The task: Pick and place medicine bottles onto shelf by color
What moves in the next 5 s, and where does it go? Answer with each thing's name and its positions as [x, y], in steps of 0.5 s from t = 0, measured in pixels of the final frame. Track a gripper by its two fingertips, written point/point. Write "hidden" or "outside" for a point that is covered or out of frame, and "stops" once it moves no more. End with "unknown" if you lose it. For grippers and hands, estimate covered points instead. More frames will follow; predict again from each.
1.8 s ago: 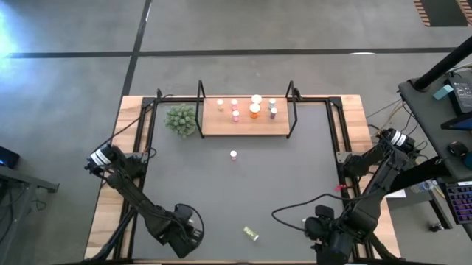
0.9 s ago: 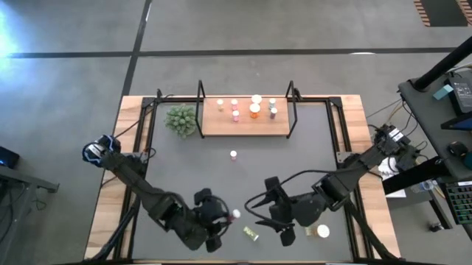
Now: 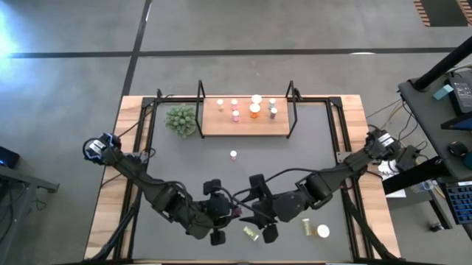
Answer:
robot's left gripper: [239, 209]/[240, 215] [239, 209]/[240, 215] [239, 209]/[240, 215] [239, 207]/[241, 215] [241, 200]/[243, 214] [234, 185]/[237, 199] [212, 170]/[215, 183] [207, 162]/[211, 174] [208, 150]/[213, 161] [209, 144]/[215, 154] [209, 143]/[215, 153]
robot's right gripper: [240, 217]/[237, 204] [242, 214]/[240, 202] [242, 212]/[240, 205] [242, 213]/[241, 207] [250, 197]/[250, 191] [267, 155]/[268, 150] [269, 129]/[272, 127] [265, 128]/[267, 125] [269, 124]/[270, 121] [273, 126]/[273, 122] [272, 127]/[273, 123]

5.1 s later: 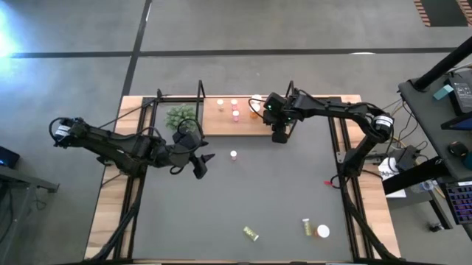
robot's right gripper: [272, 127]/[273, 123] [273, 127]/[273, 123] [274, 128]/[274, 124] [274, 129]/[275, 123] [275, 128]/[275, 120] [272, 119]/[274, 111] [284, 158]/[287, 150] [299, 208]/[301, 198] [308, 229]/[308, 218] [327, 238]/[324, 226] [337, 243]/[333, 231]

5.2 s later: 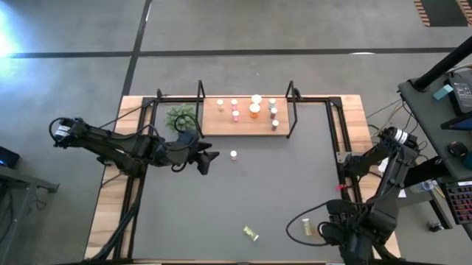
robot's right gripper: [337, 244]/[333, 232] [339, 244]/[335, 232] [339, 245]/[335, 233] [337, 244]/[334, 234] [338, 246]/[333, 232] [336, 247]/[329, 226] [327, 245]/[322, 225] [324, 240]/[320, 222] [323, 238]/[320, 224] [323, 240]/[320, 229] [313, 223]/[312, 212]

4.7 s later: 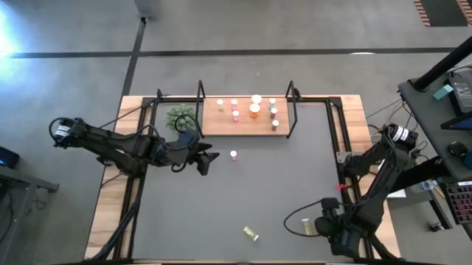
orange bottle with white cap: hidden [283, 184] [271, 164] hidden hidden hidden hidden hidden hidden hidden [255, 124]
robot's left gripper: [213, 145]/[219, 152] [213, 145]/[219, 152] [213, 146]/[219, 154] [213, 146]/[219, 154] [213, 143]/[219, 151] [212, 135]/[219, 143] [213, 135]/[219, 142] [213, 135]/[219, 142] [212, 133]/[219, 141] [212, 135]/[219, 142] [200, 136]/[205, 142]
robot's right gripper: [324, 235]/[322, 224] [296, 208]/[297, 198] [262, 164]/[268, 158] [256, 147]/[262, 141] [253, 134]/[259, 128] [254, 126]/[260, 121] [252, 125]/[257, 119] [250, 124]/[256, 118] [250, 123]/[257, 114] [240, 133]/[243, 122] [232, 158]/[234, 147]

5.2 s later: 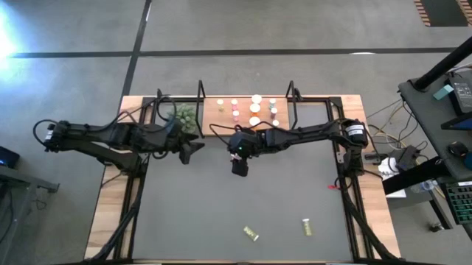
pink bottle with white cap: [233, 155] [233, 155] [233, 155] [233, 155] [233, 155] [233, 155] [231, 150] [232, 135] [233, 125] stops
robot's right gripper: [231, 160]/[234, 149] [230, 158]/[234, 147] [230, 157]/[233, 146] [231, 158]/[235, 148] [231, 156]/[234, 149] [231, 156]/[233, 152] [225, 150]/[227, 147] [228, 129]/[231, 126] [233, 125]/[236, 122] stops

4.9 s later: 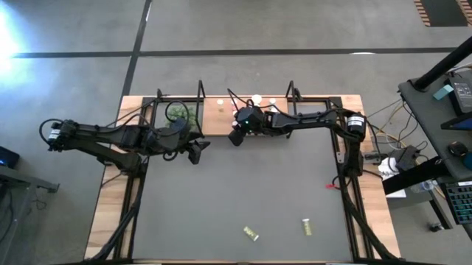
robot's left gripper: [203, 134]/[210, 141] [203, 134]/[210, 141] [203, 134]/[210, 141] [203, 135]/[210, 143] [202, 144]/[208, 152] [201, 152]/[207, 160] [206, 174]/[211, 182] [211, 195]/[215, 203] stops
robot's right gripper: [233, 125]/[236, 122] [233, 126]/[237, 121] [231, 121]/[237, 113] [243, 146]/[247, 137] [262, 177]/[266, 167] [269, 207]/[273, 197] [262, 247]/[263, 235] [253, 254]/[254, 243] [254, 244]/[258, 235] [251, 240]/[255, 231] [251, 238]/[253, 232]

